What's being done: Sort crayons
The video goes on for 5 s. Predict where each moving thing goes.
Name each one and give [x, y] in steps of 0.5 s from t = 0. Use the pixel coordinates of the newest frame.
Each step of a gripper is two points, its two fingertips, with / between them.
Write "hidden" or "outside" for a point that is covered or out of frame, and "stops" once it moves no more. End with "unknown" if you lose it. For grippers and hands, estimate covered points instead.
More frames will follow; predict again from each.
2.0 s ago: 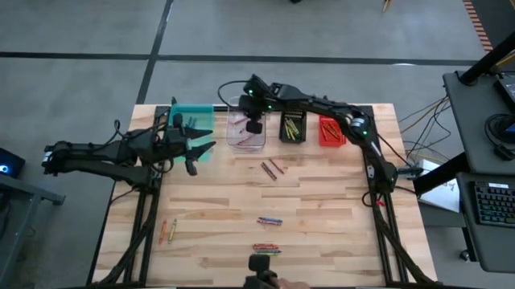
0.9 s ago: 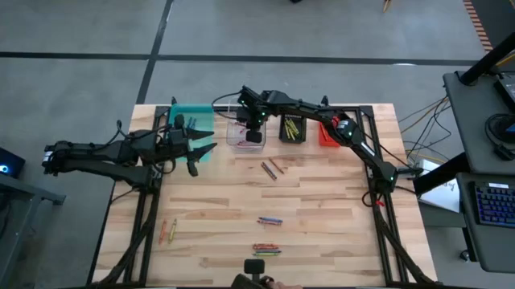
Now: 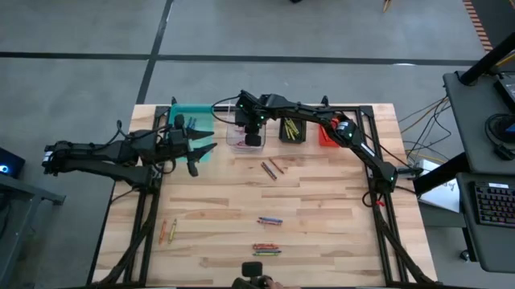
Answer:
yellow crayon: [172, 230] [172, 230] [172, 230] [172, 230] [172, 230] hidden hidden [204, 215] [229, 200] [242, 192] [251, 187]
robot's left gripper: [214, 134]/[217, 143] [218, 145]/[221, 153] [210, 183]/[213, 187] [195, 207]/[199, 210] [177, 221]/[184, 226] [167, 228]/[174, 231] [175, 231]/[176, 232] [207, 216]/[207, 216] [229, 200]/[229, 200] [244, 191]/[244, 191] [252, 188]/[252, 188]
robot's right gripper: [246, 131]/[246, 129] [248, 125]/[249, 121] [268, 132]/[268, 128] [280, 159]/[280, 155] [280, 180]/[279, 176] [279, 182]/[278, 178] [279, 184]/[278, 180] [273, 195]/[272, 191] [257, 196]/[256, 192] [254, 195]/[252, 191] [251, 191]/[250, 185]

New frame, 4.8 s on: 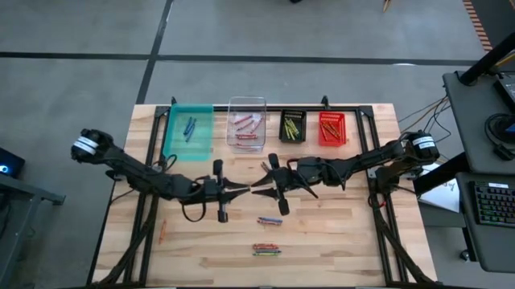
yellow crayon: [249, 187] [254, 187] [264, 159] [274, 132] [286, 122] [287, 122] hidden hidden [287, 129] stops
robot's left gripper: [250, 188]/[250, 188] [257, 188]/[257, 188] [256, 184]/[257, 190] [239, 169]/[241, 179] [238, 165]/[241, 174] [232, 157]/[236, 166] [231, 158]/[234, 166] [227, 162]/[230, 170] stops
robot's right gripper: [252, 191]/[251, 187] [250, 192]/[249, 184] [250, 187]/[250, 186] [272, 137]/[272, 136] [291, 128]/[291, 128] [292, 125]/[293, 125] [290, 125]/[294, 121] [282, 140]/[285, 136] [275, 165]/[278, 161] [277, 169]/[279, 165] [277, 170]/[279, 167]

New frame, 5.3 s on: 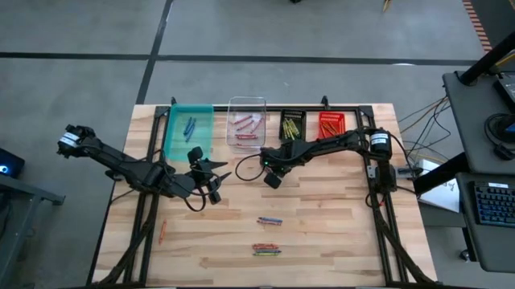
pink crayon: hidden hidden hidden [253, 127] [252, 116] [252, 112] [251, 117] [251, 122] stops
robot's left gripper: [228, 163]/[231, 171] [228, 164]/[231, 172] [228, 164]/[231, 172] [220, 161]/[224, 169] [216, 161]/[219, 170] [214, 161]/[217, 169] [214, 161]/[217, 169] [214, 161]/[217, 169] [207, 165]/[211, 171] [207, 181]/[211, 184] [198, 200]/[202, 203]
robot's right gripper: [278, 169]/[278, 169] [276, 165]/[277, 165] [280, 160]/[280, 160] [268, 145]/[268, 145] [254, 116]/[254, 116] [257, 114]/[257, 114] [253, 116]/[253, 115] [251, 115]/[252, 113] [253, 118]/[254, 115] [260, 146]/[260, 142] [265, 161]/[265, 157]

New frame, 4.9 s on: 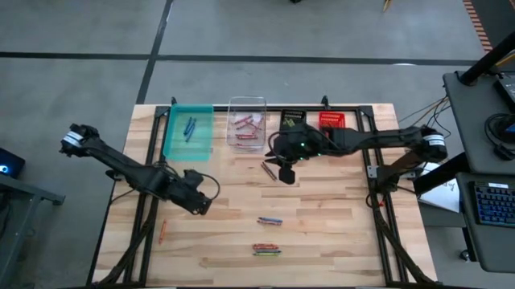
orange crayon: [163, 232] [163, 232] hidden hidden hidden hidden [224, 198] [239, 190] [249, 187] [253, 185] [254, 184]
robot's left gripper: [202, 197]/[206, 199] [178, 215]/[182, 218] [163, 221]/[170, 224] [161, 222]/[168, 225] [164, 223]/[170, 225] [171, 223]/[171, 223] [211, 199]/[211, 199] [244, 188]/[244, 188] [254, 186]/[254, 186] [254, 184]/[254, 184] [256, 182]/[256, 182]
robot's right gripper: [265, 160]/[265, 156] [265, 163]/[266, 159] [264, 164]/[264, 160] [264, 164]/[264, 160] [264, 164]/[264, 160] [265, 165]/[266, 161] [268, 175]/[267, 171] [258, 188]/[257, 184] [256, 190]/[255, 186] [256, 191]/[256, 189] [254, 190]/[252, 180]

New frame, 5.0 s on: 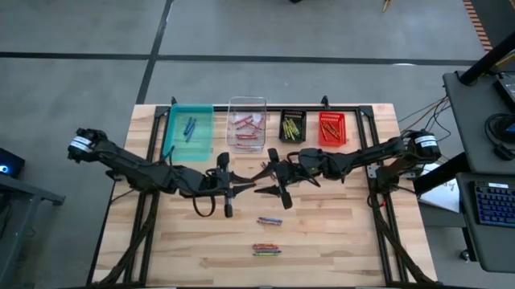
orange crayon: [254, 184] [254, 182] [271, 152] [290, 128] [317, 127] [327, 129] stops
robot's left gripper: [256, 182]/[256, 182] [257, 179]/[257, 180] [248, 169]/[250, 179] [233, 156]/[237, 168] [234, 157]/[238, 169] [234, 157]/[238, 169] [234, 157]/[238, 169] [236, 161]/[239, 172] [237, 162]/[241, 174] [236, 159]/[240, 170] [236, 158]/[240, 169]
robot's right gripper: [254, 190]/[252, 180] [252, 185]/[252, 184] [253, 175]/[253, 175] [302, 124]/[302, 124] [334, 126]/[335, 126] [329, 126]/[330, 126] [327, 124]/[329, 123] [312, 115]/[315, 113] [285, 141]/[287, 139] [267, 166]/[268, 163] [269, 171]/[271, 169]

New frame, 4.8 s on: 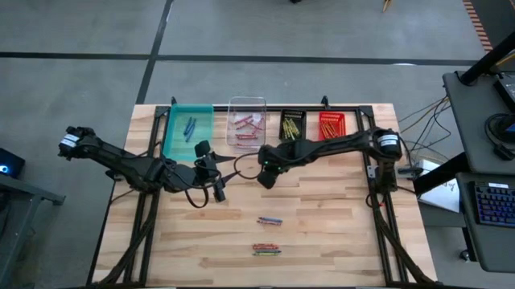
robot's left gripper: [236, 158]/[240, 169] [236, 158]/[240, 169] [236, 158]/[240, 169] [236, 158]/[240, 169] [236, 158]/[240, 169] [236, 158]/[240, 169] [236, 158]/[240, 170] [235, 158]/[239, 170] [235, 158]/[239, 170] [237, 162]/[240, 174] [242, 180]/[242, 193]

